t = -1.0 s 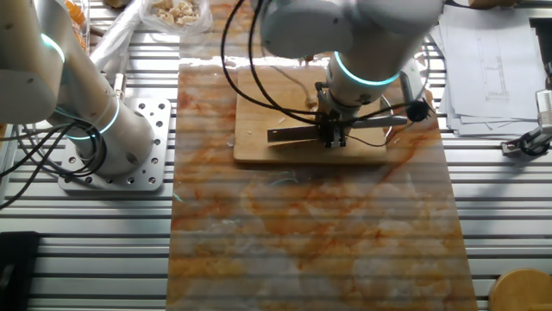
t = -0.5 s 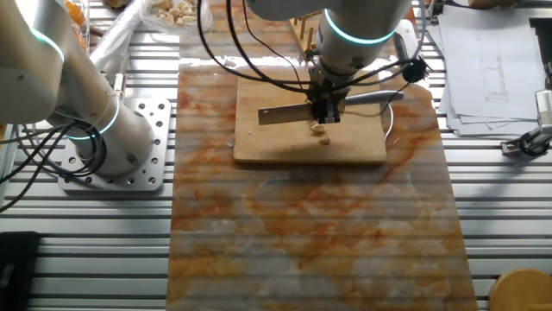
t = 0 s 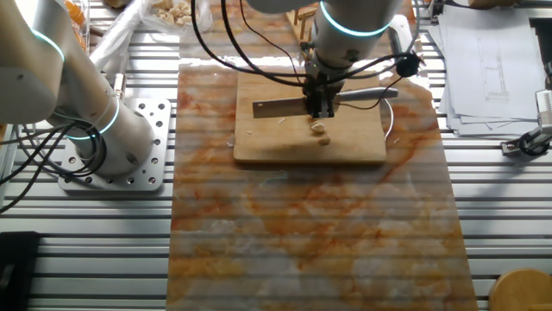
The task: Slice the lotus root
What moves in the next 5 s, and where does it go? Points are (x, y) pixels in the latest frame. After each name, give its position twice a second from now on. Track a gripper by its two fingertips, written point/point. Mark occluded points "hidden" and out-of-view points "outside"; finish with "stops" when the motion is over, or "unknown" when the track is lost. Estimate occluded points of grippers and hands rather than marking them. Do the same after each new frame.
steel cleaver: (321, 102) (320, 101) (317, 96) (315, 87) (316, 87) (316, 87) (316, 88) (315, 87) (313, 87) (319, 67) (324, 28)
gripper: (309, 112)/(309, 112) (309, 112)/(309, 113) (306, 103)/(306, 103) (305, 96)/(305, 97) (303, 96)/(303, 97) (304, 97)/(304, 97) (303, 97)/(303, 97) (304, 97)/(304, 97) (304, 97)/(304, 97) (310, 73)/(311, 74) (321, 32)/(321, 32)

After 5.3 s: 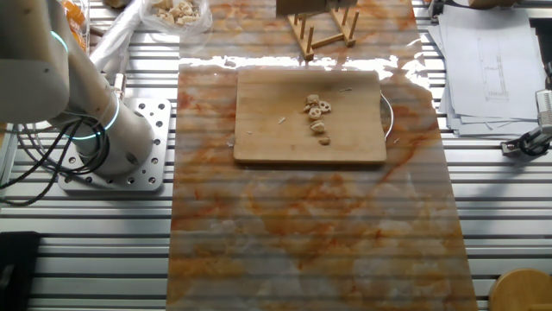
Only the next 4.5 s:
steel cleaver: (326, 3) (321, 1) (324, 2) (333, 3) (338, 9) (337, 17) (335, 21) stops
gripper: (328, 7)/(328, 7) (332, 1)/(332, 2) (333, 6)/(333, 6) (332, 11)/(333, 12) (332, 23)/(332, 24) (330, 32)/(330, 32) (329, 32)/(331, 34) (329, 23)/(335, 34) outside/(338, 19) (317, 20)/(320, 31)

